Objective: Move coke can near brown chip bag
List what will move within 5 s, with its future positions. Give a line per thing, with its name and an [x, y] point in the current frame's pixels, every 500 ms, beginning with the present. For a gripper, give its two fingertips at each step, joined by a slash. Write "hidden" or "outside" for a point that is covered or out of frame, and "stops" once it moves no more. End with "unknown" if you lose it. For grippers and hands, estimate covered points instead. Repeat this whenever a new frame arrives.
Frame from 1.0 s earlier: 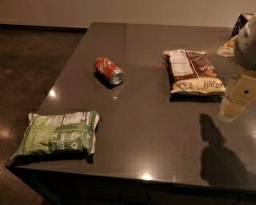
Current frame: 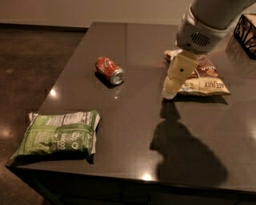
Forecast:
red coke can: [109, 71] [109, 71] [109, 71] [109, 71] [109, 71] [109, 71] [109, 71] [110, 71] [112, 70] [125, 65] [135, 65]
robot gripper: [167, 97]/[176, 44] [133, 86]/[148, 40] [109, 82]/[133, 44] [93, 81]/[126, 50] [87, 82]/[124, 55] [88, 82]/[124, 56] [94, 82]/[126, 58] [106, 78]/[123, 65] [111, 77]/[124, 66] [124, 72]/[136, 61] [137, 72]/[147, 60]

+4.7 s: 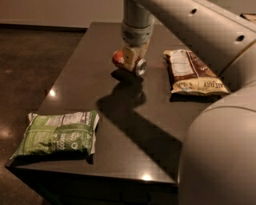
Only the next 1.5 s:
red coke can: [129, 63] [139, 65] [148, 68] [154, 70]
robot gripper: [129, 70]/[140, 59] [141, 73]/[150, 61] [153, 76]/[160, 62] [160, 77]/[166, 63]

